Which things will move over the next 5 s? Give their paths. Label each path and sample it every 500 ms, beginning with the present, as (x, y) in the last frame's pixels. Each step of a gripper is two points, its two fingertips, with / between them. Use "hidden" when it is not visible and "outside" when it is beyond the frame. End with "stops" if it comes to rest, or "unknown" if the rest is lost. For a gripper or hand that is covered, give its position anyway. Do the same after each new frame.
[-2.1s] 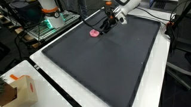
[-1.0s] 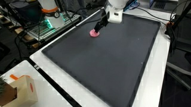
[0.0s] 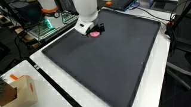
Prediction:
gripper: (88, 36)/(100, 34) (85, 35)/(96, 35) (84, 33)/(94, 35) (84, 34)/(93, 36) (84, 34)/(93, 36) (85, 34)/(94, 35) (86, 32)/(96, 31) (88, 28)/(98, 25) (90, 24)/(99, 18) (93, 24)/(98, 17) (94, 24)/(97, 17)

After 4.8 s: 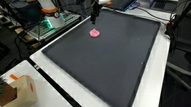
gripper: (94, 24)/(97, 17) (94, 24)/(96, 17) (94, 26)/(95, 18) (95, 30)/(95, 22) (96, 34)/(95, 27) (95, 35)/(94, 31) (95, 34)/(95, 33) (95, 33)/(95, 33) (96, 34)/(95, 31) (100, 31)/(97, 25) (101, 29)/(97, 24)

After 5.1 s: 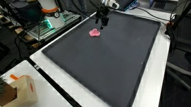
gripper: (101, 29)/(97, 24) (102, 31)/(96, 26) (101, 32)/(96, 27) (102, 33)/(96, 28) (102, 33)/(96, 29) (102, 33)/(98, 29) (100, 35)/(99, 29) (96, 37)/(99, 29) (92, 39)/(99, 32) (87, 38)/(97, 33) (85, 38)/(96, 35)

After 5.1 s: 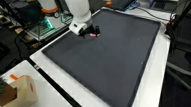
gripper: (85, 38)/(96, 36) (84, 36)/(94, 38) (86, 32)/(95, 37) (88, 32)/(96, 37) (88, 32)/(96, 37) (87, 32)/(96, 36) (88, 33)/(97, 36) (89, 31)/(99, 32) (91, 29)/(102, 28) (91, 25)/(103, 24) (92, 20)/(104, 20)

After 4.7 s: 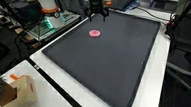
gripper: (91, 22)/(104, 21) (92, 20)/(104, 20) (89, 26)/(100, 27) (89, 30)/(100, 30) (89, 33)/(99, 33) (93, 34)/(97, 34) (94, 34)/(95, 34) (95, 34)/(95, 34) (92, 33)/(96, 33) (90, 32)/(100, 31) (90, 29)/(100, 26)

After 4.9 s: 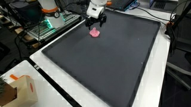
gripper: (90, 29)/(100, 27) (92, 27)/(100, 22) (97, 30)/(101, 24) (100, 32)/(100, 26) (102, 33)/(99, 27) (102, 32)/(96, 26) (101, 31)/(96, 25) (101, 32)/(95, 25) (101, 32)/(96, 26) (101, 31)/(99, 25) (101, 32)/(102, 26)

